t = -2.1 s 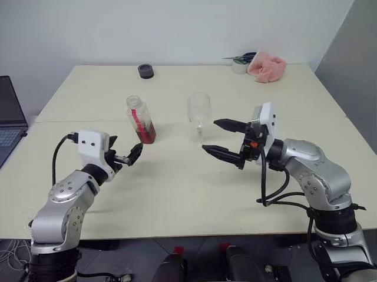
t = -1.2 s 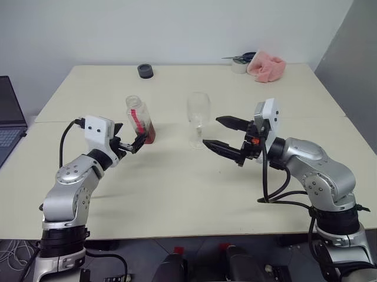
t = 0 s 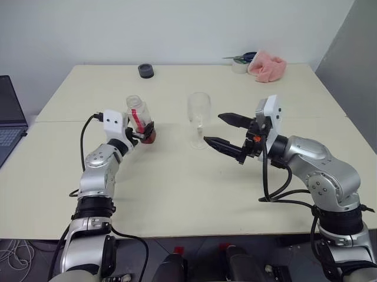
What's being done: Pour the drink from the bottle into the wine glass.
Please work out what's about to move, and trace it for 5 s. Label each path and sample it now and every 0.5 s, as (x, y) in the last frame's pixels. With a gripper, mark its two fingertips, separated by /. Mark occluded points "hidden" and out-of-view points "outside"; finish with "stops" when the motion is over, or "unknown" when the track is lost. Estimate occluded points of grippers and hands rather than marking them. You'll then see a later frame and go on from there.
clear drink bottle with red stripe: (141, 120) (141, 120) (140, 121) (142, 115) (162, 82) (172, 68) (170, 73) (167, 78) (167, 78) (169, 78) (169, 79)
left gripper: (128, 116)/(153, 122) (131, 115)/(157, 118) (131, 119)/(151, 120) (133, 112)/(151, 116) (154, 79)/(171, 87) (167, 62)/(179, 76) (169, 64)/(174, 82) (170, 68)/(168, 86) (170, 68)/(168, 85) (173, 69)/(169, 86) (175, 70)/(169, 87)
right gripper: (218, 116)/(203, 138) (219, 115)/(204, 137) (218, 115)/(203, 137) (220, 115)/(206, 138) (230, 100)/(211, 122) (235, 103)/(215, 123) (237, 112)/(218, 132) (237, 109)/(217, 129) (242, 106)/(222, 122) stops

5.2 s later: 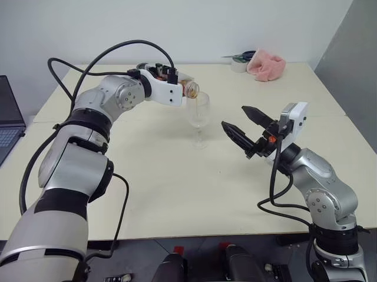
clear drink bottle with red stripe: (170, 80) (169, 79) (168, 78) (167, 77) (168, 76) (168, 75) (170, 73) (172, 71) (175, 69) (143, 90) (130, 116)
left gripper: (176, 70)/(168, 88) (175, 70)/(168, 87) (174, 69)/(166, 86) (173, 68)/(166, 86) (173, 67)/(166, 84) (174, 66)/(166, 83) (173, 65)/(169, 82) (172, 63)/(175, 80) (171, 61)/(180, 79) (134, 88)/(153, 92) (121, 115)/(141, 116)
right gripper: (242, 107)/(221, 122) (242, 107)/(222, 122) (242, 107)/(222, 122) (243, 107)/(222, 122) (243, 107)/(222, 122) (243, 107)/(222, 122) (241, 108)/(221, 123) (239, 109)/(219, 125) (237, 110)/(217, 126) (223, 132)/(209, 155) (220, 136)/(206, 160)

